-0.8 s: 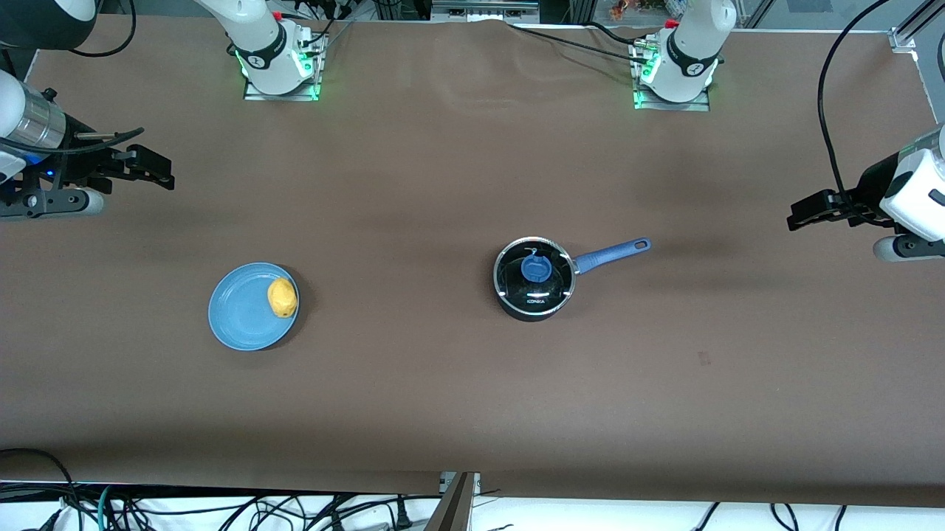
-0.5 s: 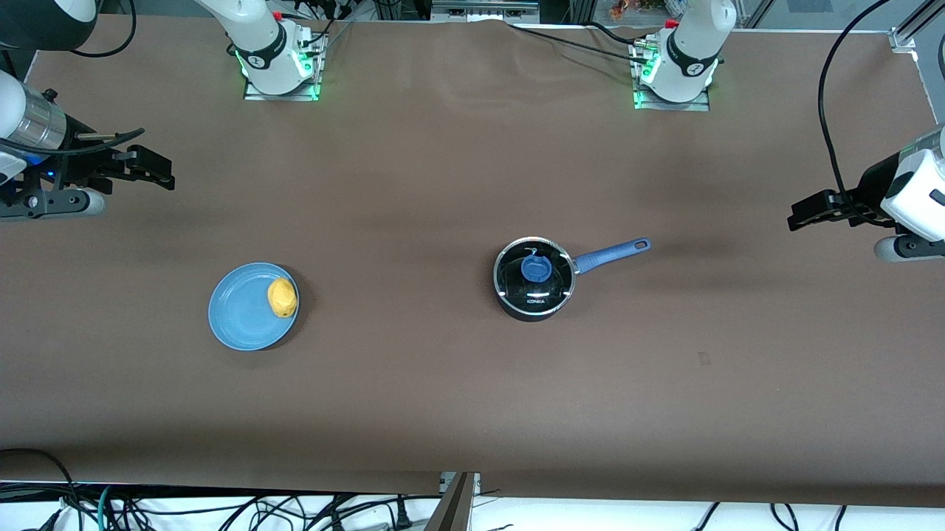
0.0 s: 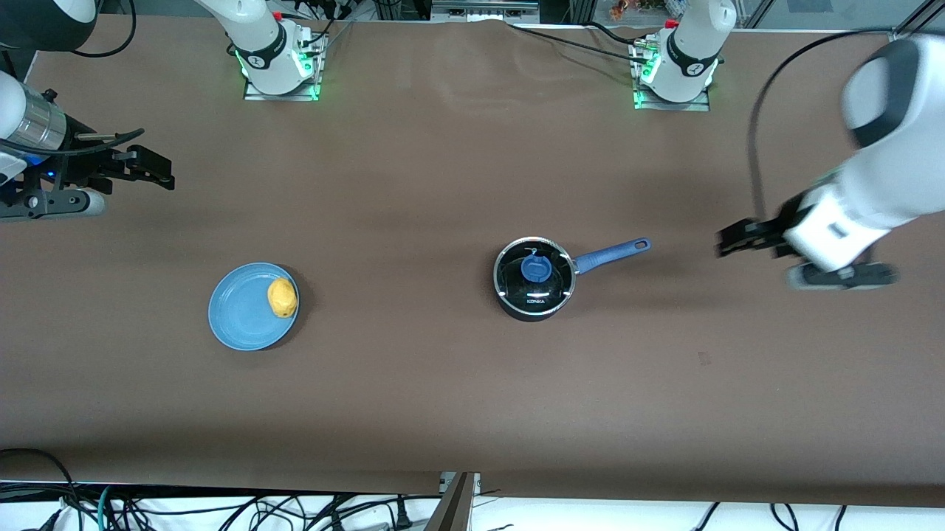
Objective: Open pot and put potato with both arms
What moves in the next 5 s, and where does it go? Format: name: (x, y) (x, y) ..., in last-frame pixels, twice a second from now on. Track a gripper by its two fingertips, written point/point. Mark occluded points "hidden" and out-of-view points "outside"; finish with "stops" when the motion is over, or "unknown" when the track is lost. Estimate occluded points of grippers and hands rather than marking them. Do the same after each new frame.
glass lid with blue knob: (533, 276) (533, 276) (533, 276) (533, 276) (533, 276) (533, 276) (533, 276) (533, 276) (533, 276) (540, 279) (594, 293)
robot's left gripper: (723, 251)/(774, 250) (586, 283)/(631, 278) (533, 288)/(575, 282) (517, 283)/(559, 278) (512, 277)/(553, 272) (517, 276)/(551, 272) (520, 278)/(553, 276) (521, 278)/(550, 276) (521, 278)/(550, 276) (522, 277)/(552, 277) (569, 294)/(599, 296)
robot's right gripper: (113, 188)/(170, 184) (113, 189)/(170, 184) (113, 189)/(170, 184) (115, 190)/(171, 185) (116, 190)/(172, 186) (118, 189)/(174, 184) (120, 190)/(176, 186) (123, 192)/(178, 188) (141, 198)/(194, 193) (213, 253)/(258, 246) (245, 280)/(286, 273)

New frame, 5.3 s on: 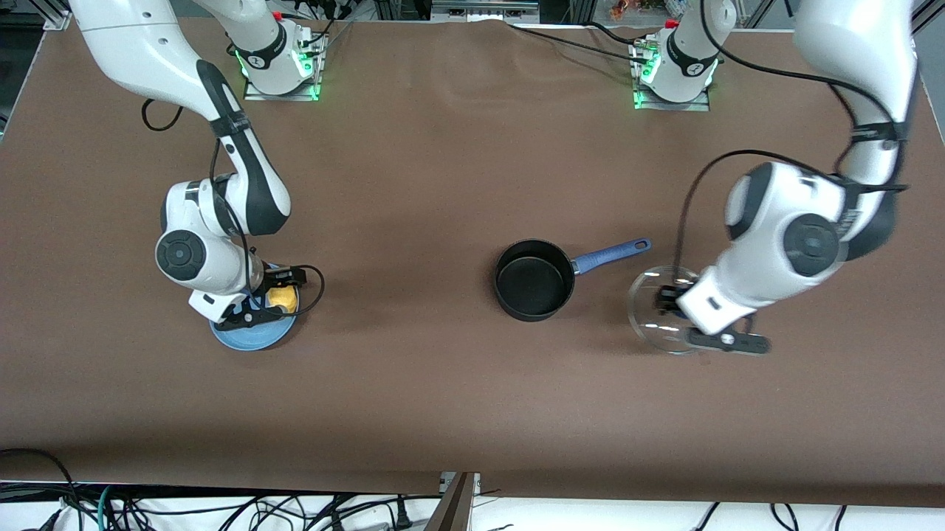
glass lid with blue knob: (670, 310) (769, 304) (765, 294) (761, 292) stops
yellow potato: (282, 298) (285, 302) (286, 302) (375, 285) (465, 268) (528, 262) (538, 282) (542, 291) stops
robot's left gripper: (661, 310)/(693, 314) (764, 304)/(795, 310) (759, 295)/(786, 299) (752, 290)/(778, 292) (749, 290)/(781, 292) (762, 273)/(802, 274) (774, 262)/(816, 259) (786, 239)/(836, 240) (771, 238)/(824, 243) (784, 243)/(834, 245) (772, 225)/(826, 228)
robot's right gripper: (257, 290)/(296, 283) (270, 295)/(298, 290) (272, 292)/(295, 288) (368, 254)/(394, 255) (492, 232)/(515, 238) (518, 245)/(542, 252) (504, 244)/(543, 255) (364, 252)/(409, 264) (225, 190)/(275, 197) (172, 160)/(226, 161) (134, 163)/(189, 162)

